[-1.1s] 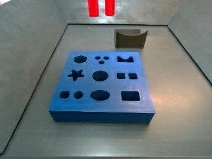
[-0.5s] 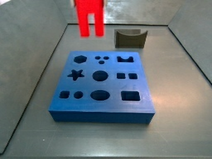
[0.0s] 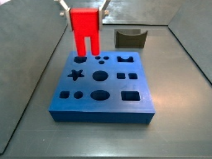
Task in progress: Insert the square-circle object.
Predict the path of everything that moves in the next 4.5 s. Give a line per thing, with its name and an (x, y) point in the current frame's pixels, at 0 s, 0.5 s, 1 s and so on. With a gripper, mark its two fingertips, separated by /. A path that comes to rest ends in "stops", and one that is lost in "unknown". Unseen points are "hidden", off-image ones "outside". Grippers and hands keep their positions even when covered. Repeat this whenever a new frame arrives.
red square-circle peg: (86, 30) (73, 46) (68, 59) (66, 65) (68, 70) (70, 76) (65, 76) (62, 81) (63, 85) (65, 88)
blue shape-hole board: (103, 85) (103, 85) (103, 85) (103, 85) (103, 85) (103, 85) (101, 85) (98, 84) (98, 85) (99, 87)
gripper: (94, 29)/(77, 29) (82, 44)/(63, 44) (77, 59)/(57, 60) (77, 63)/(57, 64) (77, 71)/(58, 71) (80, 75)/(61, 75) (73, 75)/(55, 75) (71, 80)/(54, 79) (71, 85)/(55, 84) (73, 89)/(56, 87)

